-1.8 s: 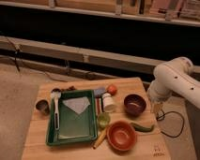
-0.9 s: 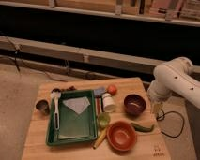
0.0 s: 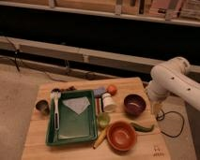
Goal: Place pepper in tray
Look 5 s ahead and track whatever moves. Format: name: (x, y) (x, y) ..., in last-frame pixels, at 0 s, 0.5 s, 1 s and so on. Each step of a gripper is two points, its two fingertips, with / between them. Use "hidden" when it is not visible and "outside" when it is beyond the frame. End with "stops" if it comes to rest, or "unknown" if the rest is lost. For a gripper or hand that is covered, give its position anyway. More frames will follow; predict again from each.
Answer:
robot's right gripper: (154, 115)/(146, 91) (151, 113)/(135, 88) (145, 112)/(128, 89) (143, 114)/(126, 91) (141, 115)/(125, 93) (138, 115)/(125, 97) (134, 125)/(119, 104) (143, 147)/(125, 122) (158, 154)/(142, 125) (170, 132)/(158, 106) (156, 114)/(148, 92)

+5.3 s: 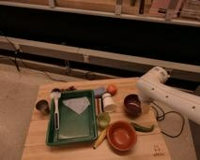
purple bowl: (135, 105) (135, 105) (135, 105) (135, 105) (135, 105) (135, 105) (135, 105) (134, 104) (133, 104) (132, 103) (132, 102)
robot's right gripper: (144, 113)/(140, 93) (140, 120)/(141, 98) (142, 126)/(143, 104) (143, 130)/(146, 109) (141, 132)/(144, 111) (139, 134)/(143, 113) (139, 134)/(143, 114) (139, 134)/(143, 115) (139, 134)/(143, 114) (140, 131)/(143, 112) (140, 132)/(144, 113)

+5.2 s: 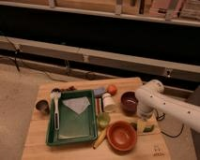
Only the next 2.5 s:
robot's right gripper: (141, 132)/(144, 113) (140, 132)/(143, 114) (140, 133)/(143, 114) (139, 134)/(142, 111) (138, 133)/(141, 110) (137, 134)/(141, 112)

